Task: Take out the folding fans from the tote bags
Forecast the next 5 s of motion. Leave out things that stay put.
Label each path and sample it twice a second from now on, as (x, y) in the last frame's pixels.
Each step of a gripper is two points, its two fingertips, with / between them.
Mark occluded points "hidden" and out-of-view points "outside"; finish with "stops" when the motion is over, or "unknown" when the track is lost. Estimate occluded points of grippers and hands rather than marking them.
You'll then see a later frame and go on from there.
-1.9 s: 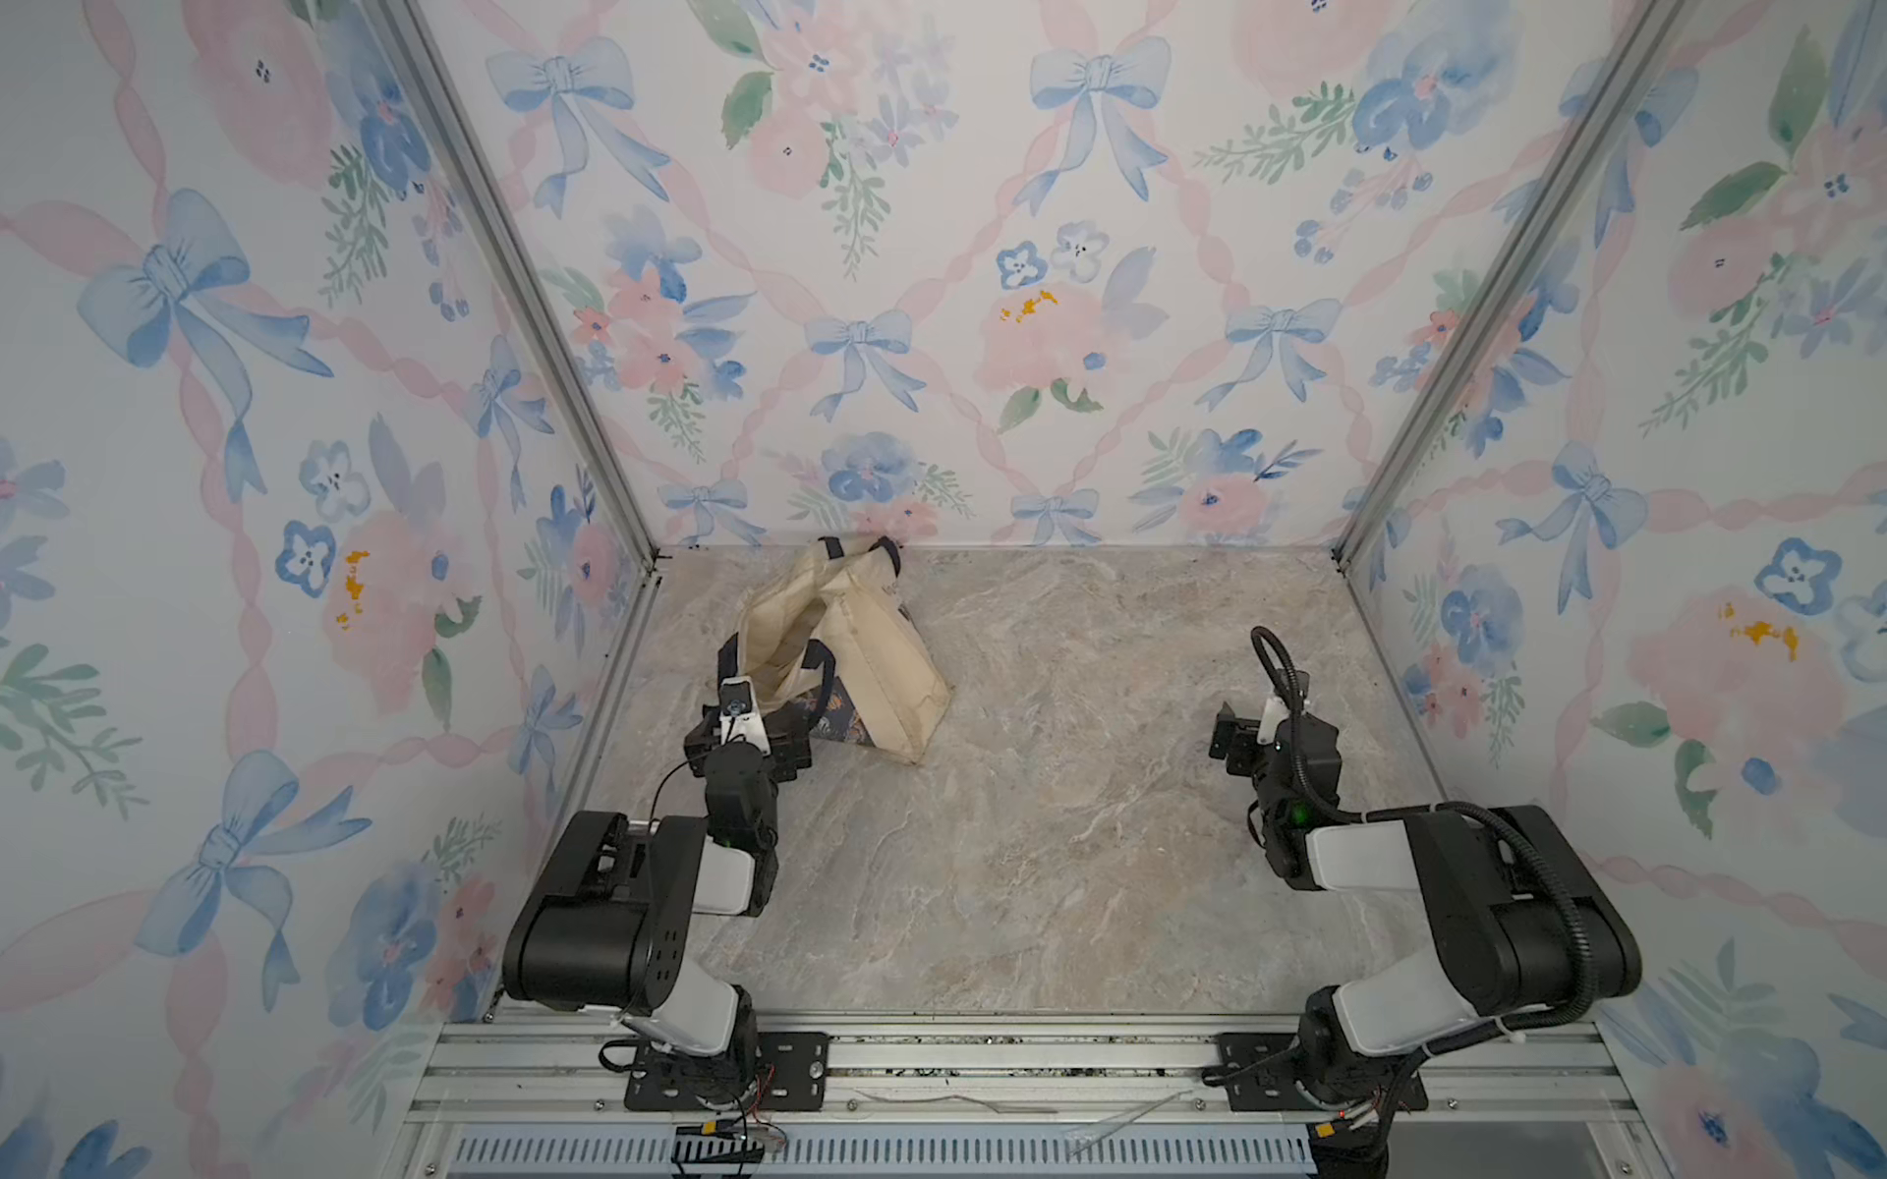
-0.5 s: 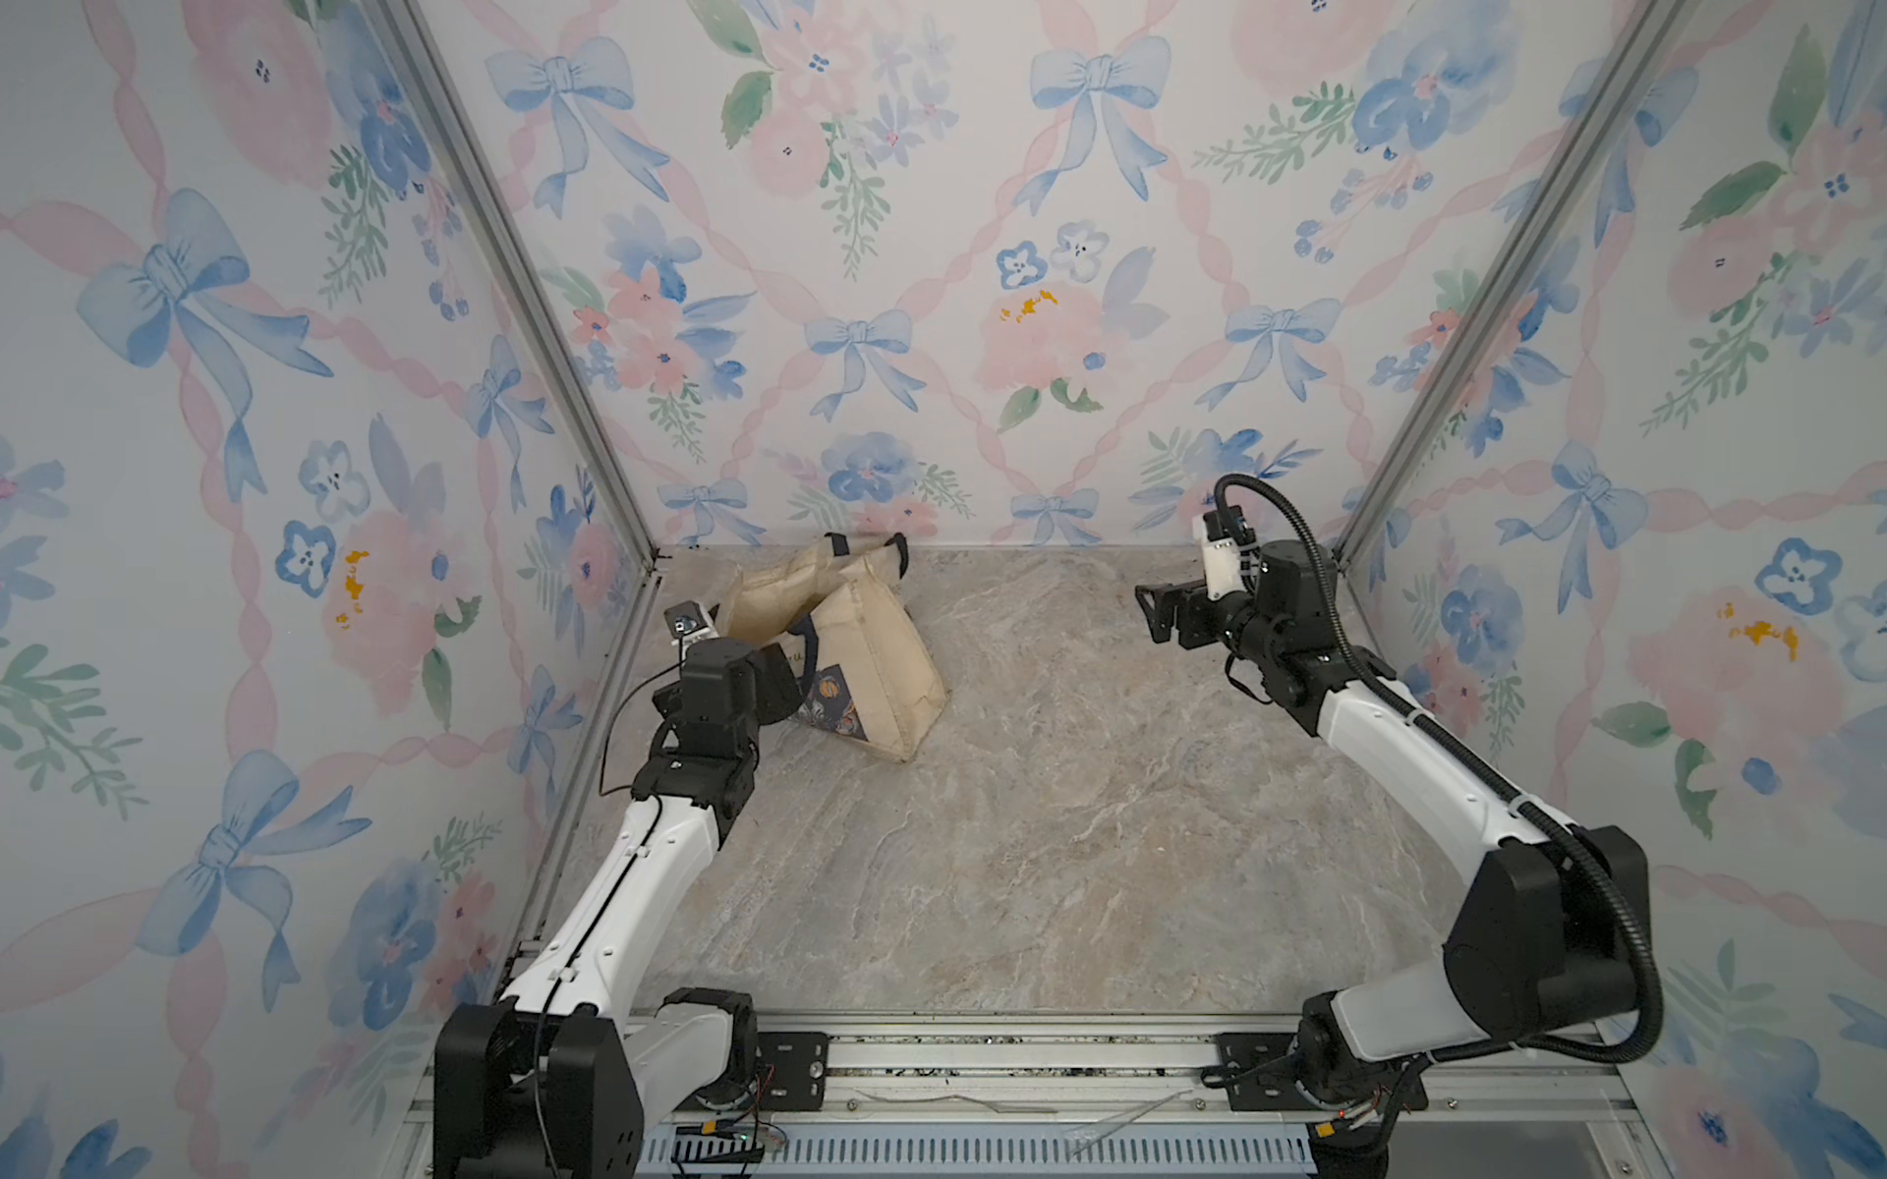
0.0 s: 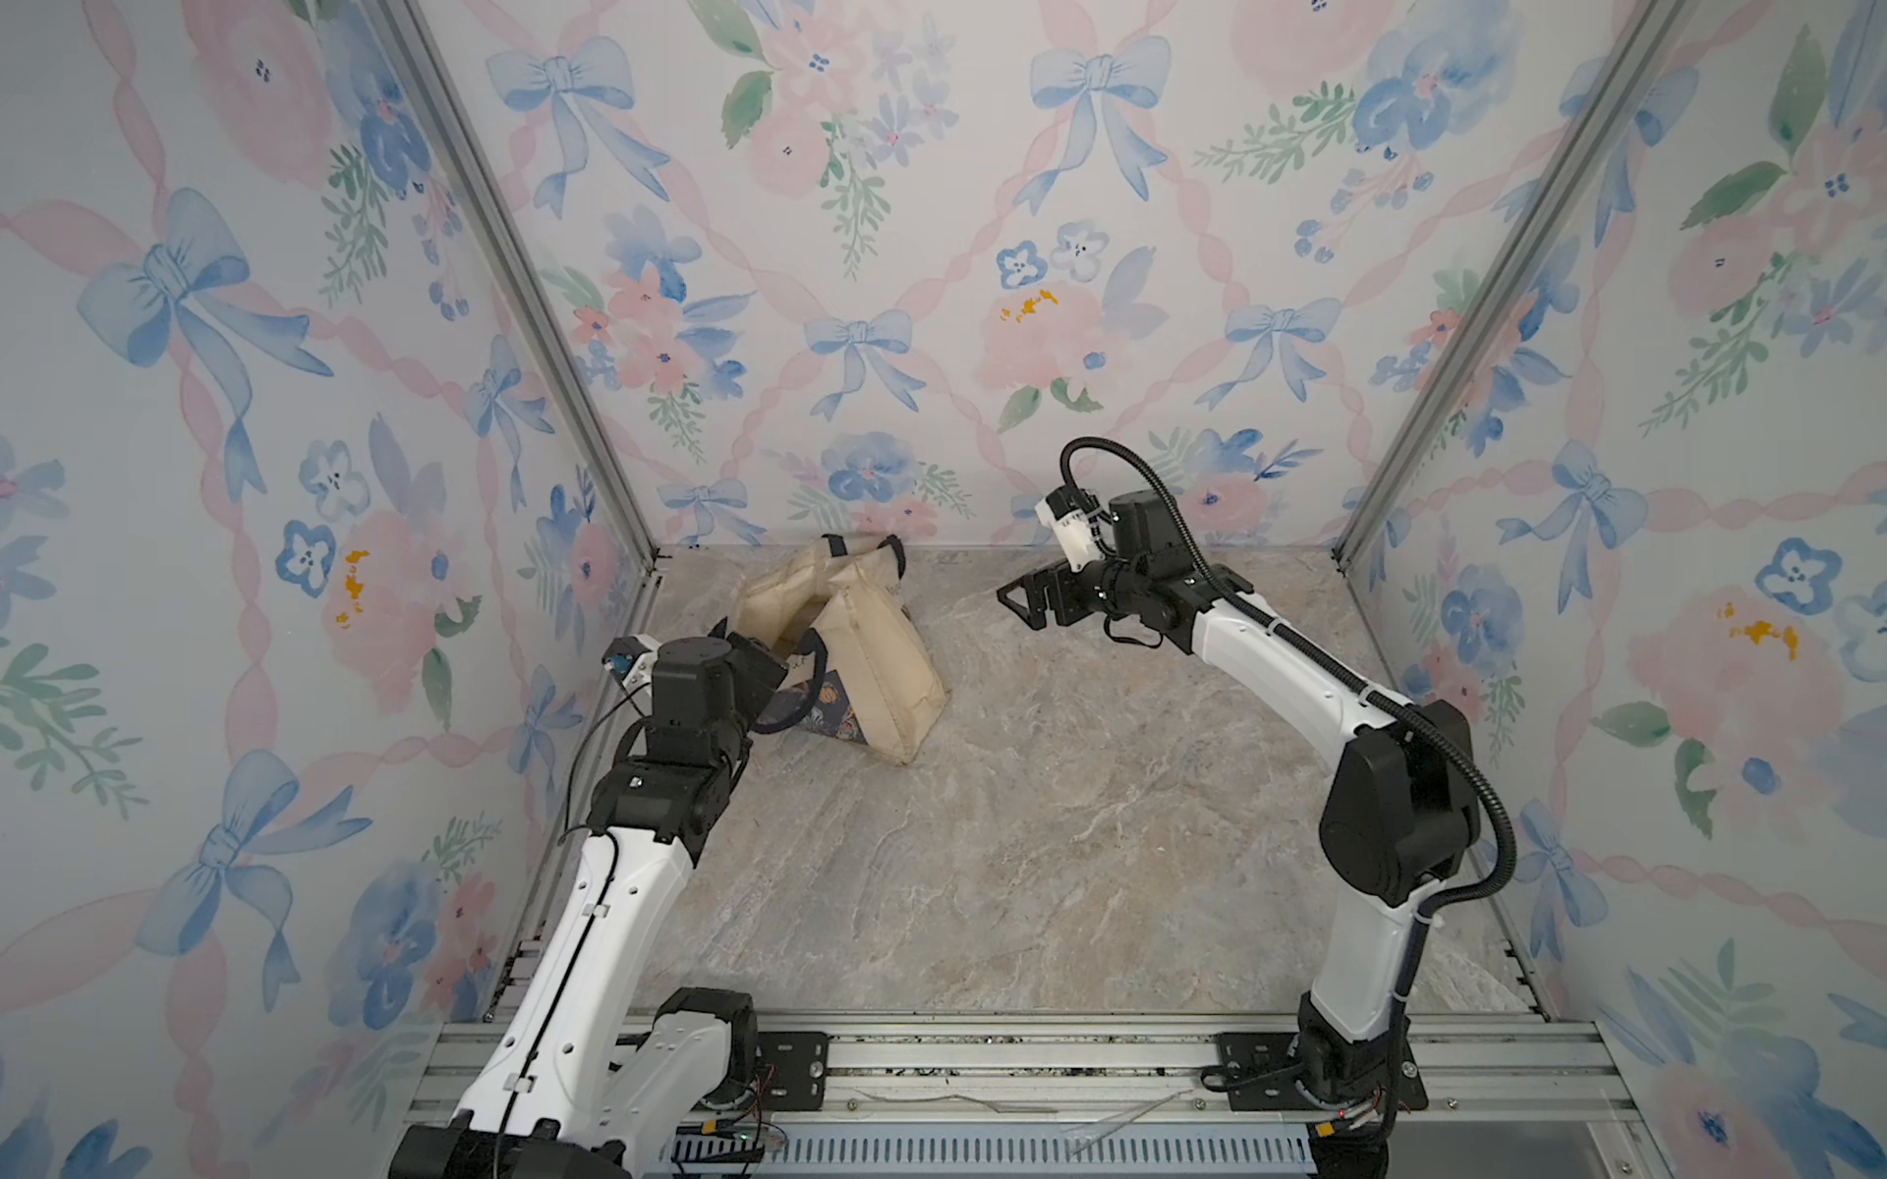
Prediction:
beige tote bag: (840, 648) (840, 648) (840, 648) (840, 648) (840, 648) (834, 651) (855, 589) (932, 595) (954, 643) (978, 677) (987, 693)
robot's left gripper: (715, 708)/(755, 643) (755, 734)/(764, 659) (799, 675)/(801, 606) (802, 657)/(805, 593) (806, 657)/(808, 625) (801, 629)/(801, 628) (835, 546)/(836, 546) (920, 557)/(921, 557) (958, 594)/(959, 594) (981, 603)/(982, 603) (983, 618)/(984, 618)
robot's right gripper: (998, 595)/(1047, 572) (980, 621)/(1026, 594) (988, 648)/(1031, 617) (996, 674)/(1039, 642) (998, 681)/(1041, 650) (1005, 683)/(1049, 649) (1038, 713)/(1084, 679) (1071, 678)/(1127, 654) (1029, 663)/(1090, 650) (980, 738)/(1043, 712) (920, 767)/(970, 731)

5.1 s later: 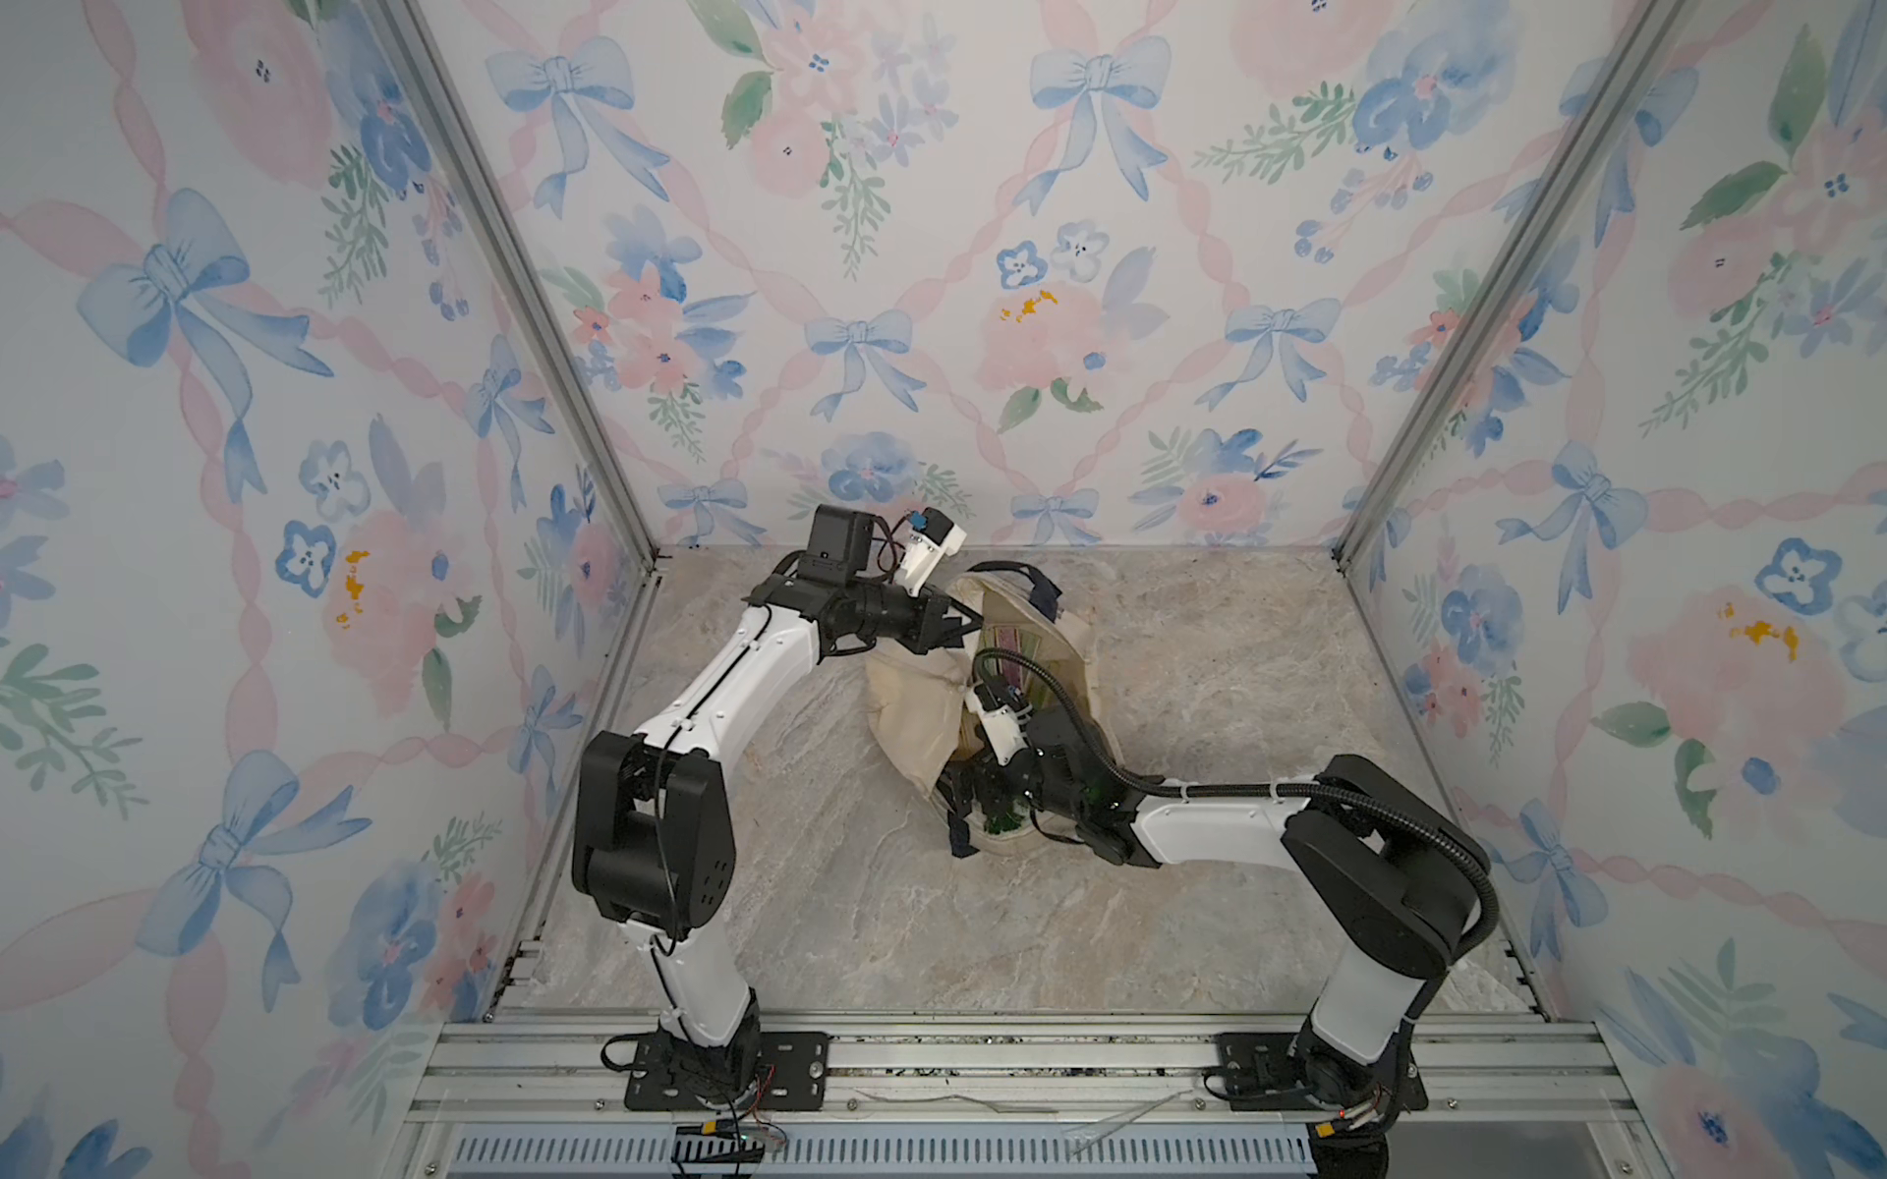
robot's right gripper: (925, 769)/(974, 733) (938, 742)/(977, 717) stops

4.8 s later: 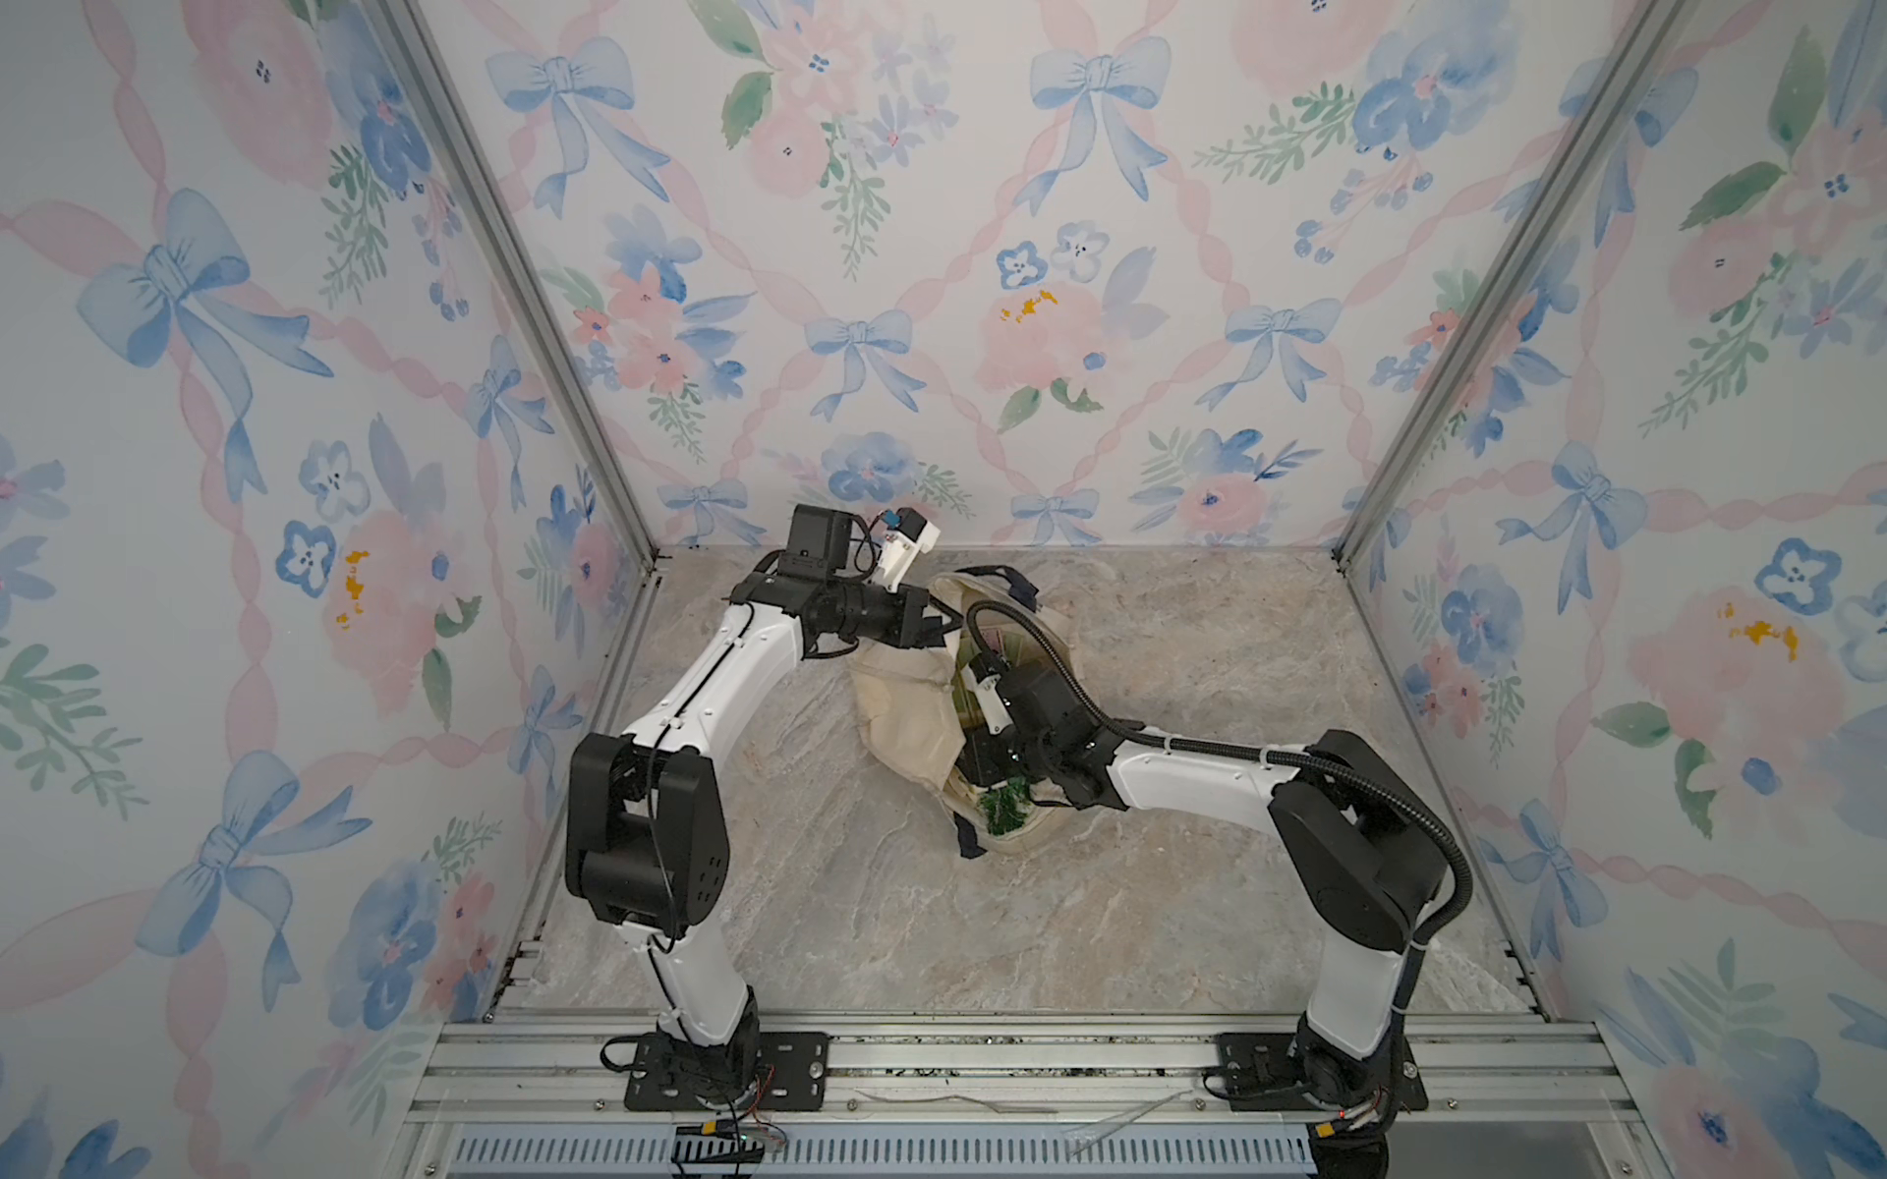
green folding fan: (976, 716) (976, 716) (976, 716) (978, 716) (981, 716) (986, 714) (988, 712) (988, 710) (991, 706) (1000, 716) (1028, 735)
robot's right gripper: (947, 749)/(973, 740) (949, 749)/(975, 740) (953, 745)/(979, 737) (953, 750)/(979, 742) (950, 750)/(975, 742) (955, 732)/(981, 727) (958, 728)/(981, 724) (964, 733)/(975, 731) (970, 740)/(981, 737) (995, 758)/(1005, 754) (1043, 813)/(1053, 806)

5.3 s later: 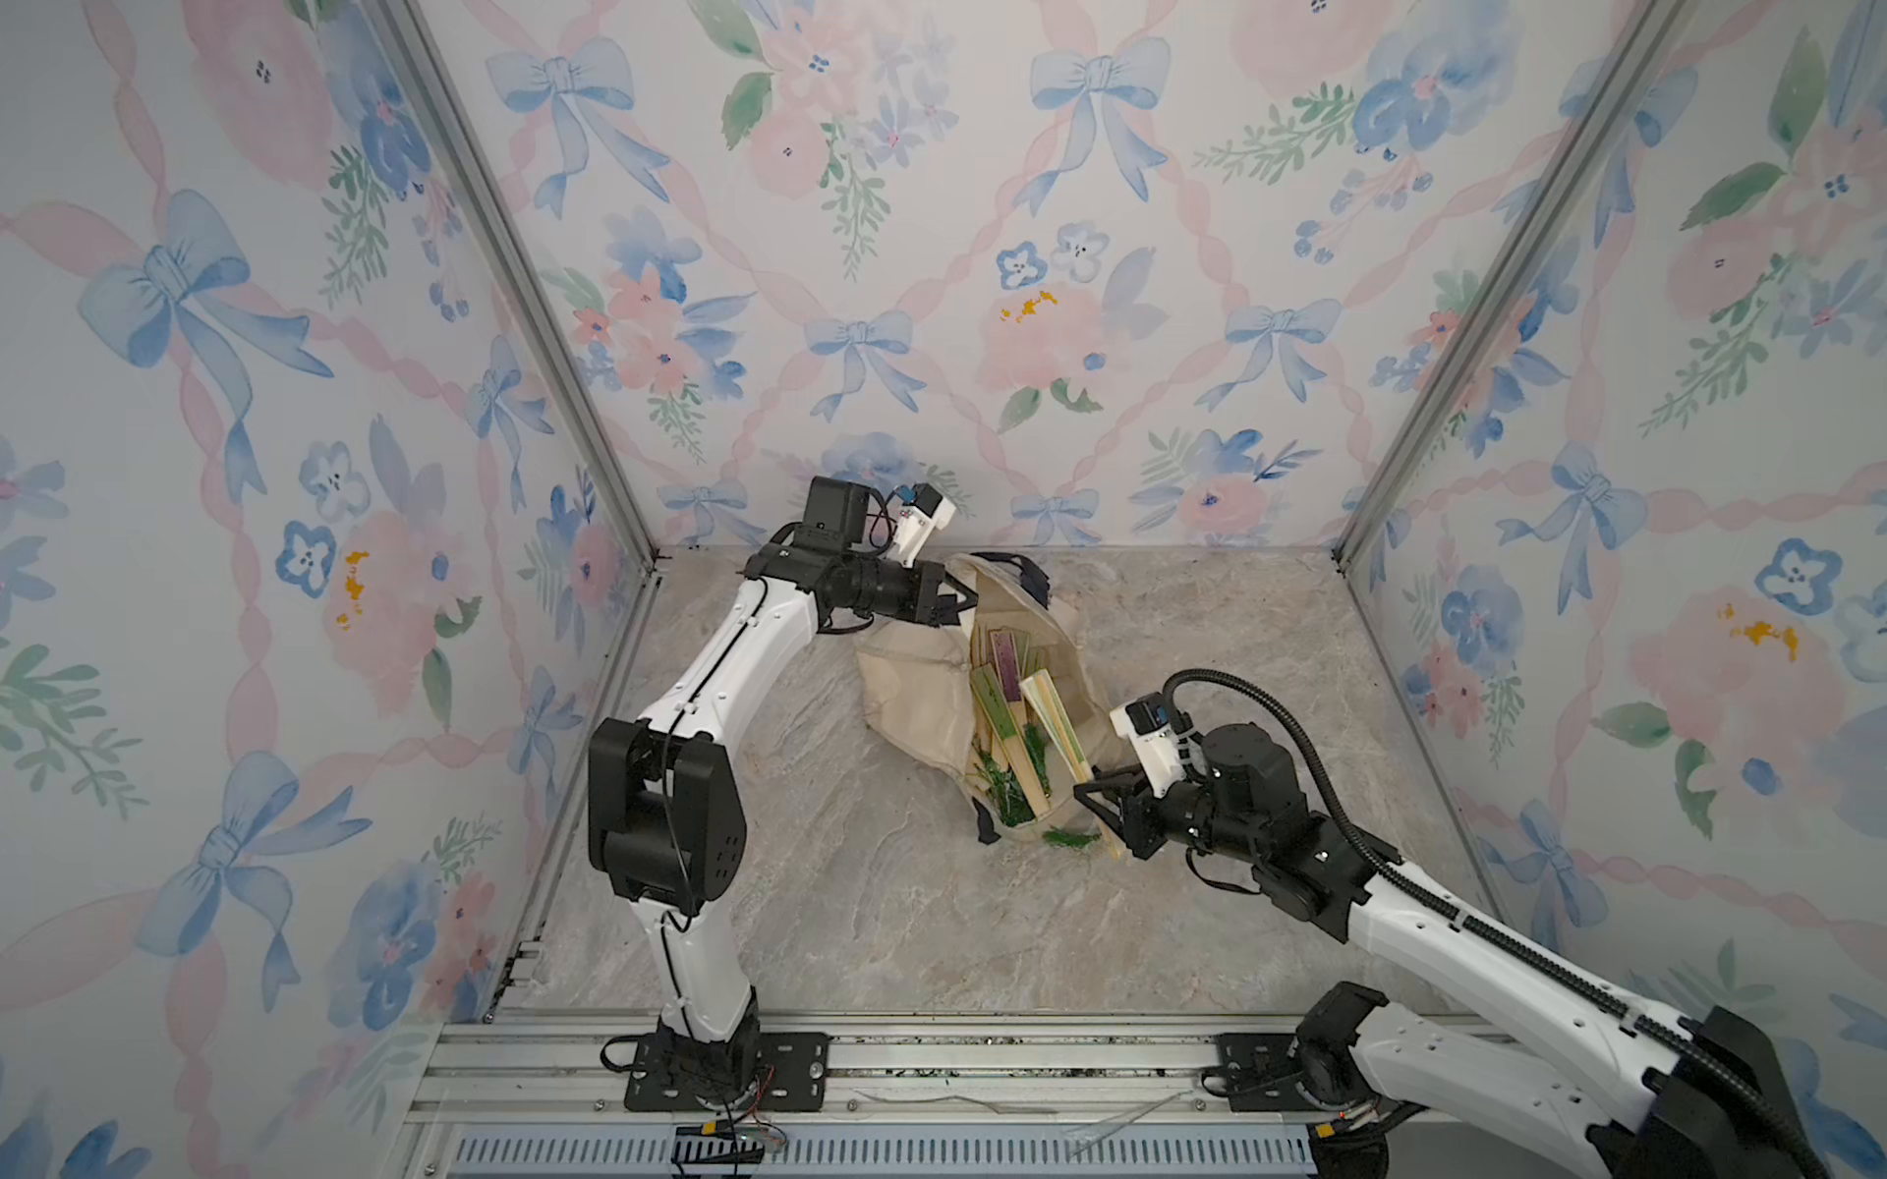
green folding fan: (1058, 731) (1150, 683) (1220, 661) (1208, 713) stops
robot's right gripper: (1078, 789)/(1088, 782) (1151, 706)/(1161, 700) (1217, 692)/(1232, 694) (1192, 733)/(1224, 737) (1175, 678)/(1226, 685) (1070, 763)/(1107, 744) (1021, 764)/(1060, 745) (996, 745)/(1032, 726) (998, 747)/(1030, 730) (1004, 744)/(1023, 734) (998, 746)/(1011, 738)

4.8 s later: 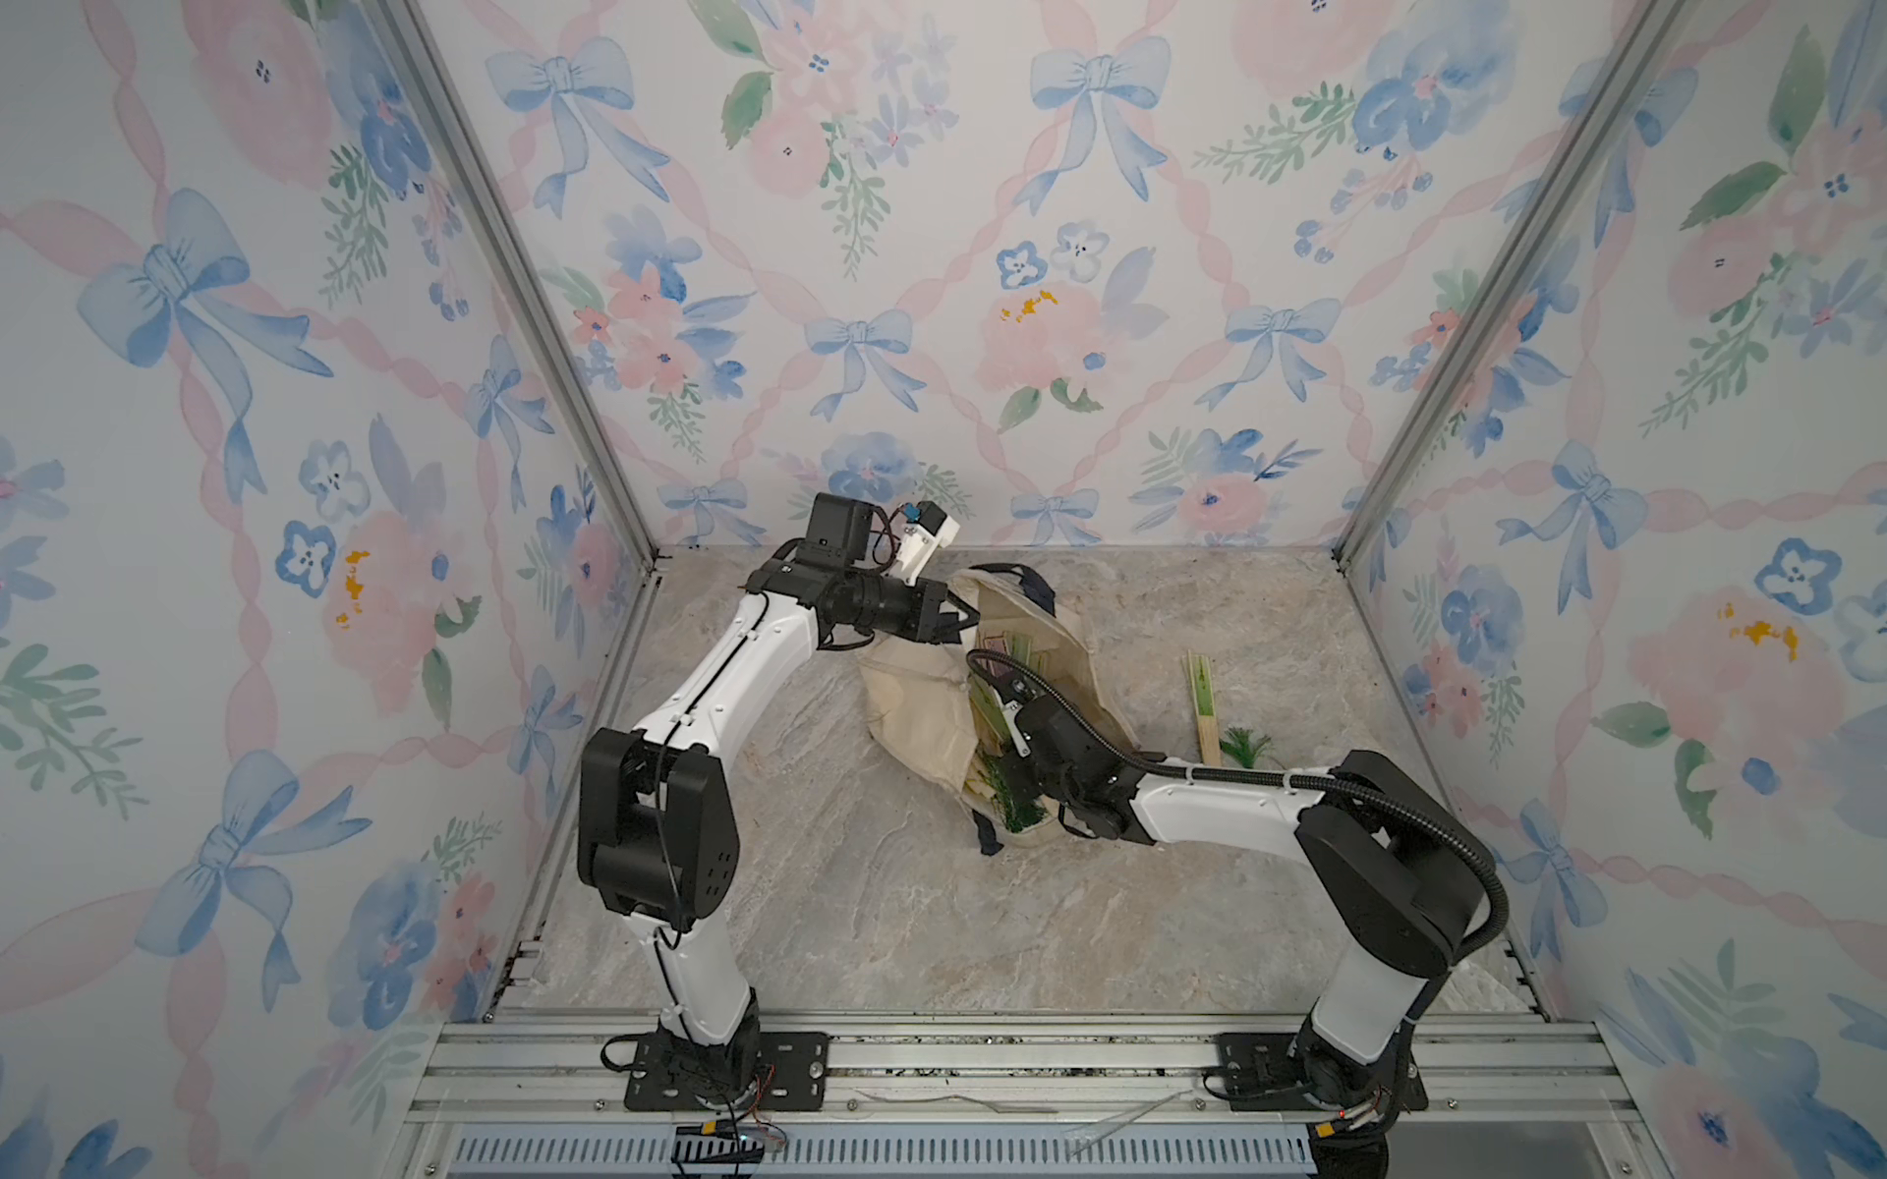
green folding fan: (1011, 746) (1011, 746) (1011, 746) (1011, 749) (1011, 757) (1014, 760) (1025, 746) (1036, 731) (1086, 712) (1162, 680) (1224, 654)
robot's right gripper: (1001, 747)/(1017, 738) (1002, 753)/(1013, 746) (1003, 755)/(1018, 746) (1001, 769)/(1031, 751) (1019, 785)/(1042, 769) (1019, 794)/(1032, 784) (1022, 792)/(1027, 788) (1046, 764)/(1052, 760) (1088, 791)/(1093, 786) (1199, 704)/(1205, 701) (1223, 698)/(1230, 699)

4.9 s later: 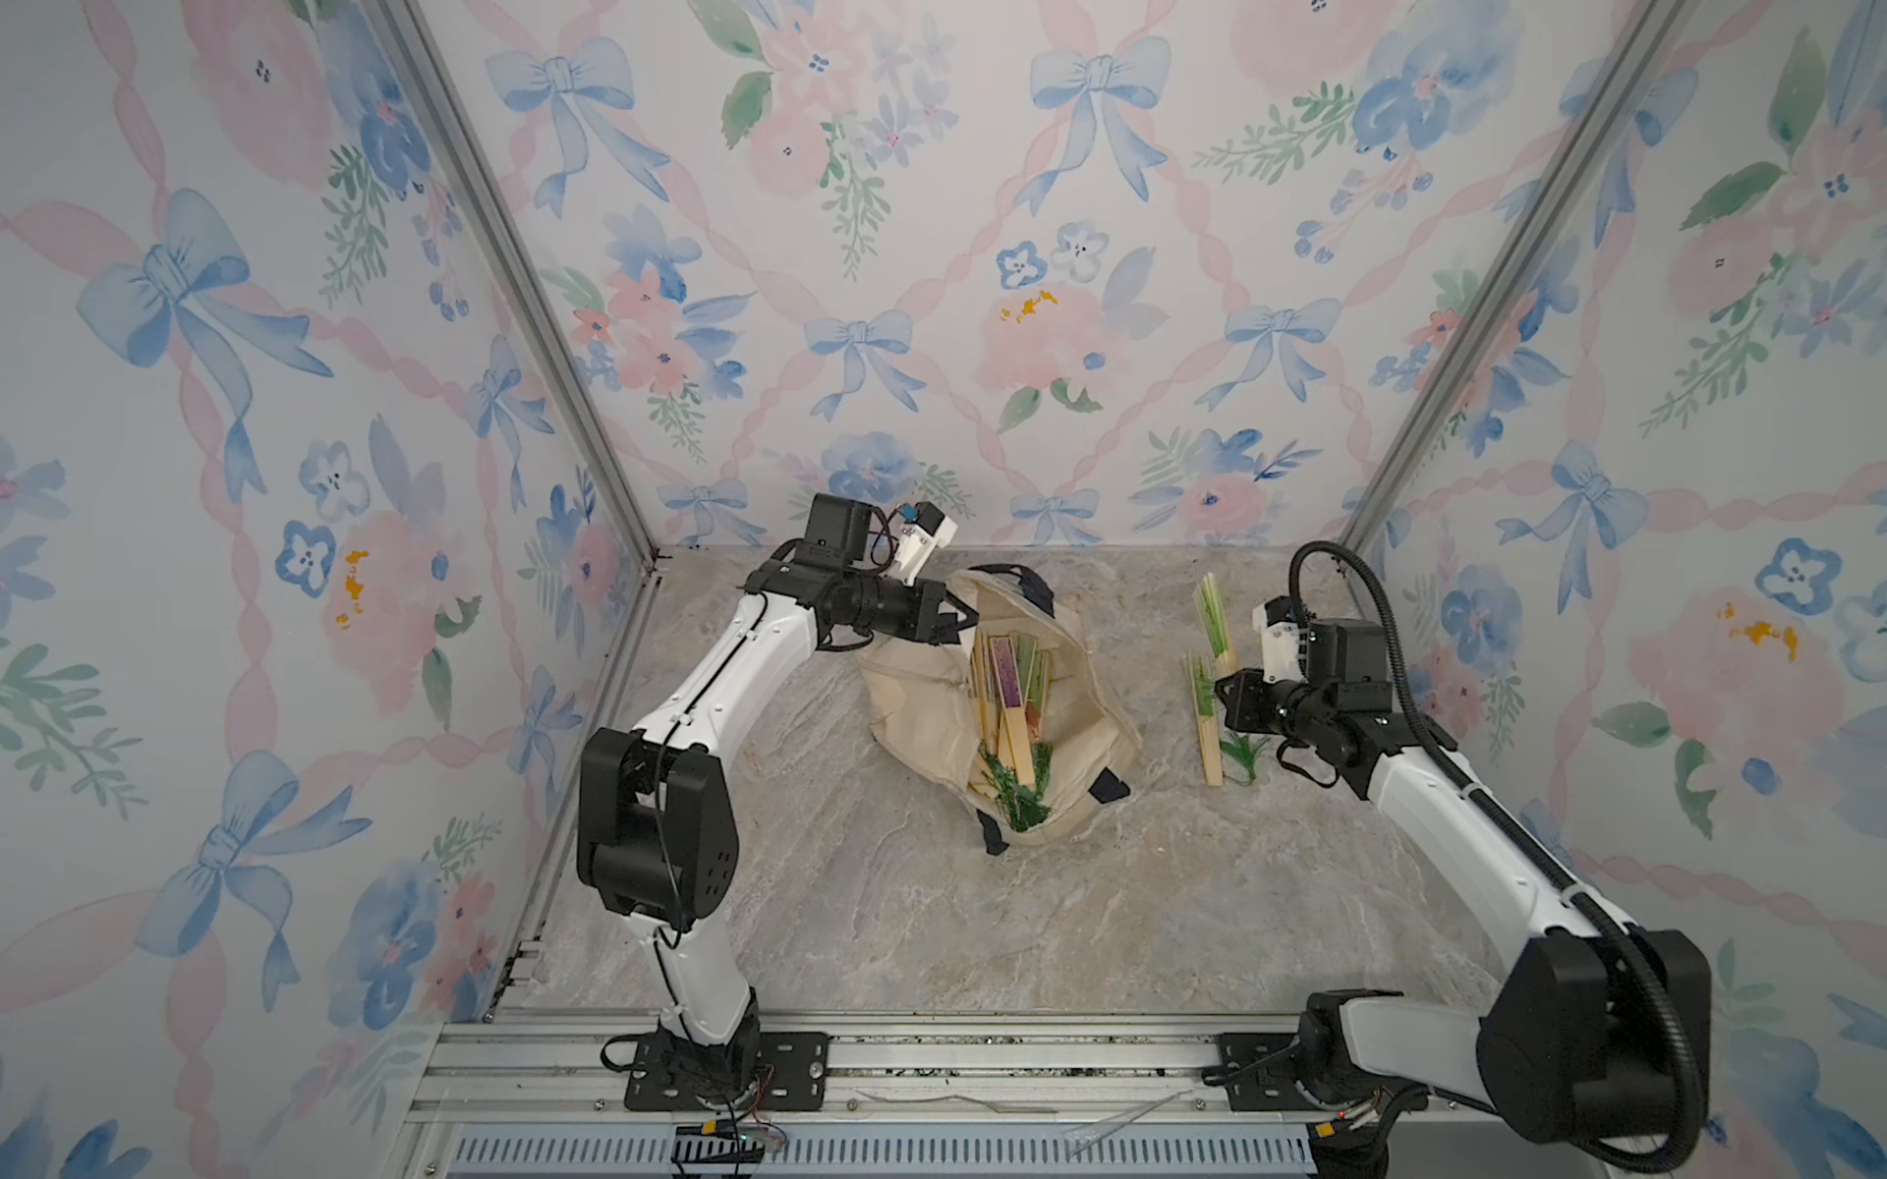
green folding fan: (1221, 643) (1238, 702) (1232, 716) stops
robot's right gripper: (1220, 687)/(1227, 687) (1236, 722)/(1244, 723) (1220, 712)/(1273, 716) (1151, 694)/(1192, 677) (1029, 760)/(1072, 733) (997, 742)/(1041, 721) (1004, 732)/(1048, 716) (997, 731)/(1030, 719) stops

